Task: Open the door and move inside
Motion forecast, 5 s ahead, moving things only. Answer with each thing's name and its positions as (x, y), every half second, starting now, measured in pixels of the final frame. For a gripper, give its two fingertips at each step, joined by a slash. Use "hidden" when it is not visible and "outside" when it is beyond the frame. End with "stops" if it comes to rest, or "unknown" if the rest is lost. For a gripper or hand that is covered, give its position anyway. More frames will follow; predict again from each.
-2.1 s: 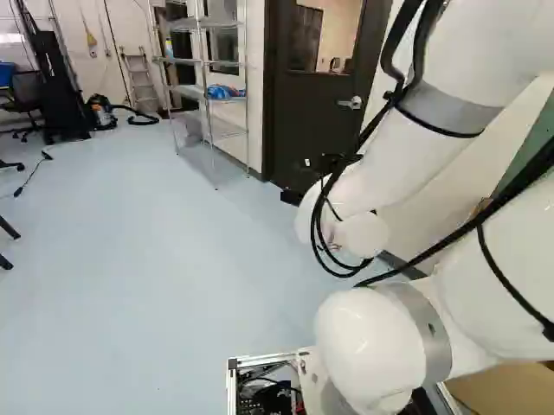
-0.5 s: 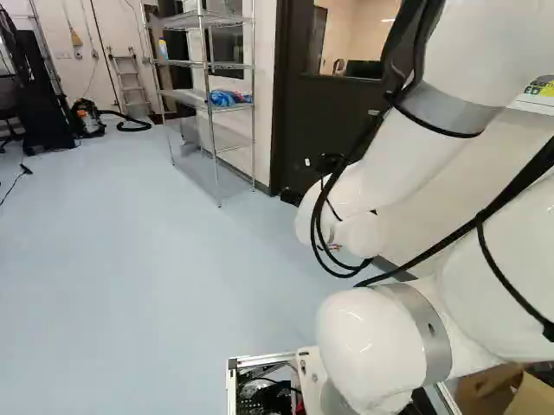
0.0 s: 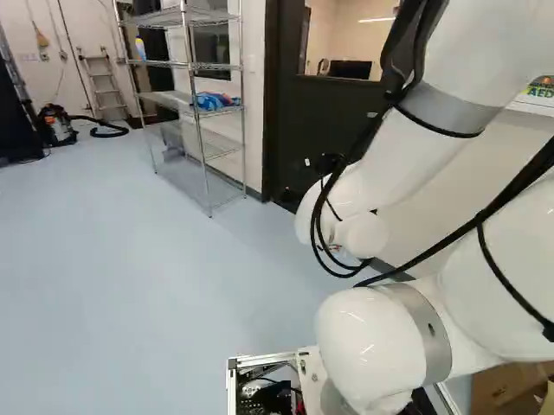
dark door with window: (336, 97) (317, 101) (296, 104) (273, 108) (251, 111) (242, 114) (244, 115) (247, 116) stops
robot's right gripper: (287, 188)/(324, 186) (287, 188)/(324, 186) (287, 188)/(324, 186) (287, 188)/(324, 186) (287, 188)/(324, 186) (287, 188)/(324, 186) (287, 188)/(324, 186) (287, 184)/(324, 183) (285, 170)/(322, 169) (284, 156)/(321, 155) (285, 142)/(321, 142)

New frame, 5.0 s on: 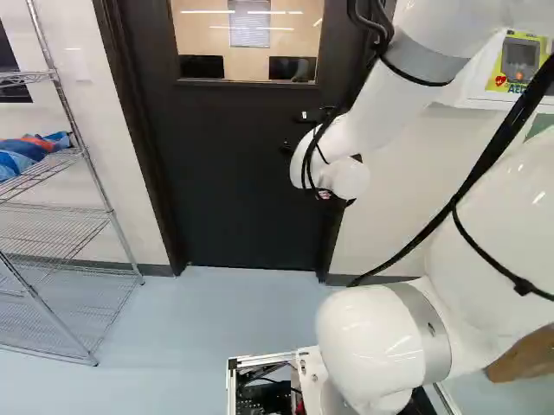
robot's right gripper: (285, 142)/(321, 142) (286, 129)/(321, 130) (287, 117)/(322, 118) (287, 110)/(321, 111) (290, 111)/(323, 112) (287, 113)/(320, 114) (285, 122)/(317, 123) (285, 131)/(316, 131) (284, 140)/(315, 140) (284, 148)/(314, 148) (284, 150)/(315, 150)

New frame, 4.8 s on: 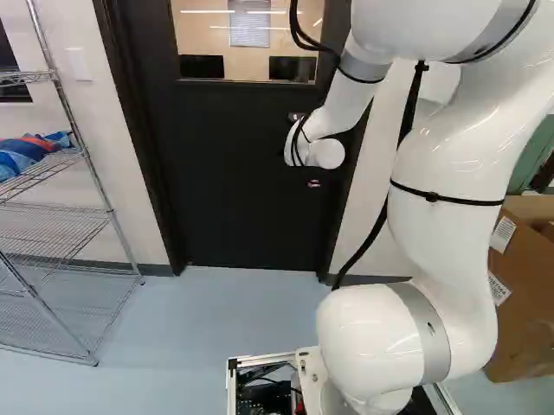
robot's right gripper: (284, 150)/(314, 150) (287, 148)/(319, 148) (290, 141)/(324, 142) (291, 132)/(325, 132) (293, 121)/(328, 122) (296, 111)/(330, 112) (295, 115)/(328, 116) (295, 125)/(327, 126) (294, 134)/(326, 135) (293, 142)/(324, 143) (296, 141)/(326, 144)

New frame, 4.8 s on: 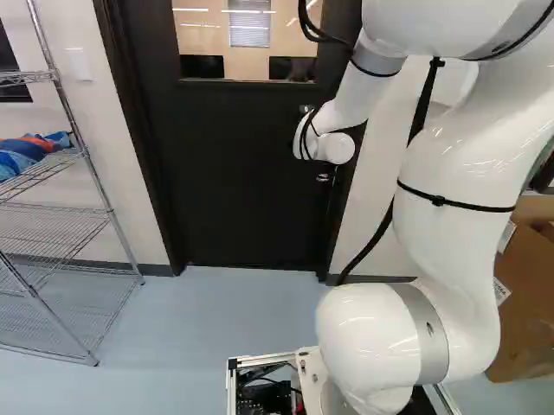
robot's right gripper: (294, 142)/(325, 143) (298, 139)/(328, 144) (303, 136)/(331, 145) (303, 133)/(329, 144) (296, 130)/(321, 140) (277, 133)/(302, 138) (263, 132)/(288, 133) (260, 129)/(284, 130) (263, 131)/(288, 132) (266, 134)/(292, 135) (269, 137)/(296, 138)

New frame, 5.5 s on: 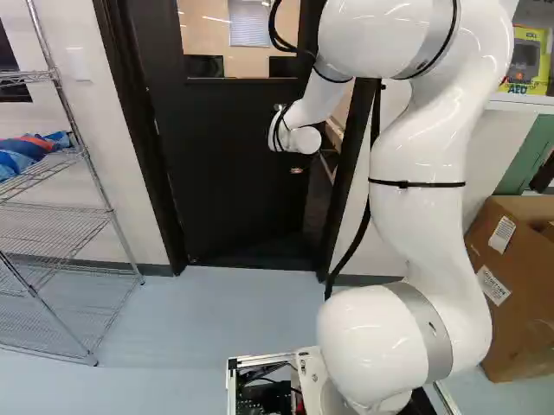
robot's right gripper: (271, 141)/(299, 142) (273, 144)/(303, 146) (276, 147)/(307, 148) (279, 149)/(312, 150) (284, 149)/(318, 150) (281, 147)/(315, 146) stops

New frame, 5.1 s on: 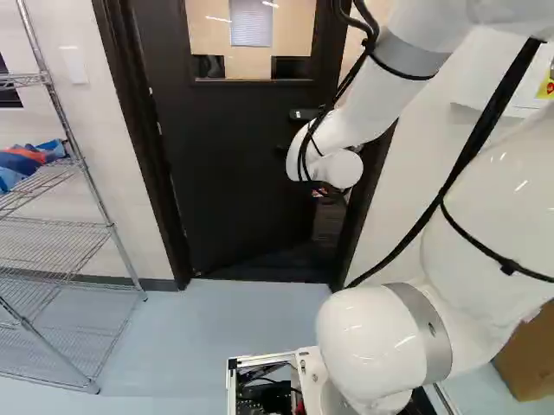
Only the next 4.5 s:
dark door with window: (250, 116) (253, 120) (257, 124) (260, 128) (262, 131) stops
robot's right gripper: (281, 147)/(315, 146) (281, 147)/(315, 146) (281, 147)/(315, 146) (281, 147)/(315, 146) (281, 147)/(315, 146) (281, 147)/(315, 146) (285, 146)/(319, 148) (295, 149)/(328, 157) (291, 147)/(323, 158) (282, 143)/(313, 153)

